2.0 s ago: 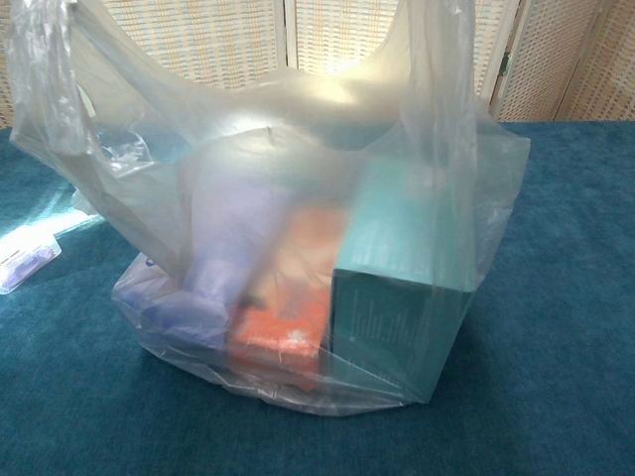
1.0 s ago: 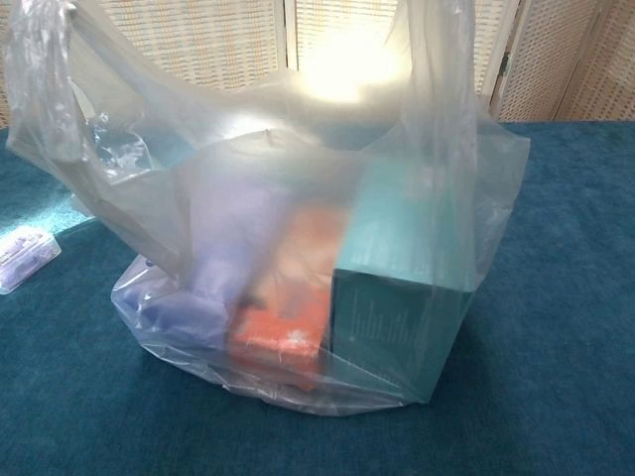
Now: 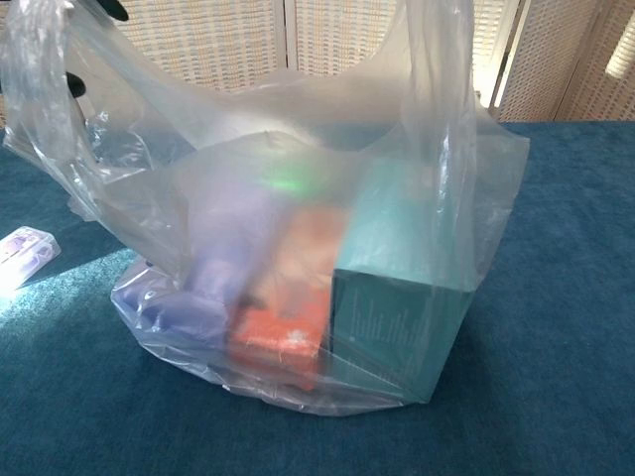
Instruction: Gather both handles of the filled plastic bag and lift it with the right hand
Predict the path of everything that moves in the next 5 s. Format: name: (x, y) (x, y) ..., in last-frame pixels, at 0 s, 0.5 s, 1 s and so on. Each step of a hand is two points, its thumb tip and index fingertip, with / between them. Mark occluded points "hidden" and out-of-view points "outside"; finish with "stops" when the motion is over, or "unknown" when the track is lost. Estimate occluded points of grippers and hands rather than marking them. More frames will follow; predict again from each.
filled translucent plastic bag: (286, 219) (286, 217) (291, 209) (276, 204) (268, 202) (274, 204) (271, 205) (258, 206) (235, 205) (224, 204) (217, 200)
left robot hand: (82, 88)/(125, 16) (162, 51)/(193, 0) outside outside outside outside outside outside outside outside outside
right robot hand: outside outside outside outside (626, 125)/(545, 5) (579, 157)/(412, 18) (473, 171)/(338, 12) (368, 144)/(243, 38) (327, 134)/(212, 26) (268, 78)/(192, 5) (245, 31)/(181, 0)

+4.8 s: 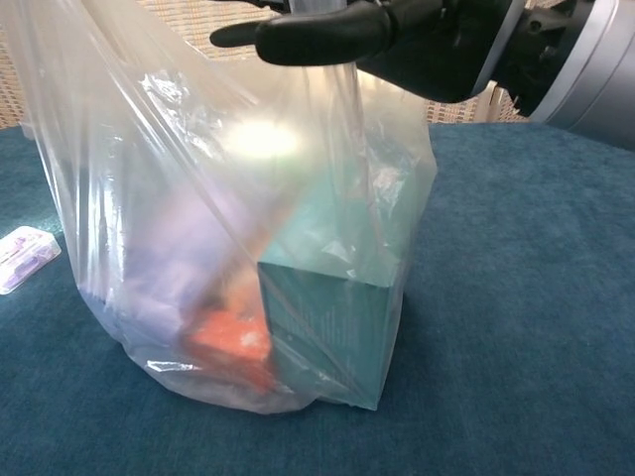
filled translucent plastic bag: (219, 200) (213, 199) (210, 191) (180, 183) (177, 181) (183, 185) (183, 190) (189, 197) (188, 202) (185, 203) (196, 220)
right robot hand: (260, 42)/(190, 0) (223, 16)/(167, 0) (243, 0)/(184, 0) (228, 0)/(169, 0) (218, 0)/(164, 0) (179, 0)/(114, 0) (147, 0)/(79, 0) (119, 0)/(50, 0) (91, 0)/(25, 0) (69, 0)/(10, 0) (64, 0)/(0, 0)

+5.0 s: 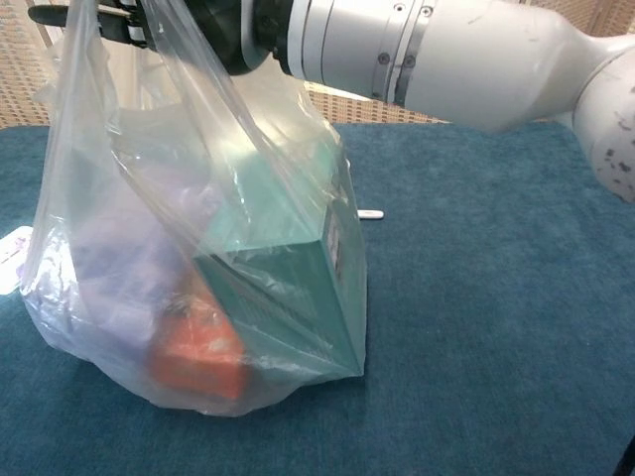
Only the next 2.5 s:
filled translucent plastic bag: (196, 220) (194, 221) (197, 221) (200, 220) (208, 209) (229, 169)
right robot hand: (65, 0)/(0, 0) (60, 0)/(0, 0) (68, 0)/(24, 0) (78, 0)/(48, 0) (121, 0)/(96, 0) outside

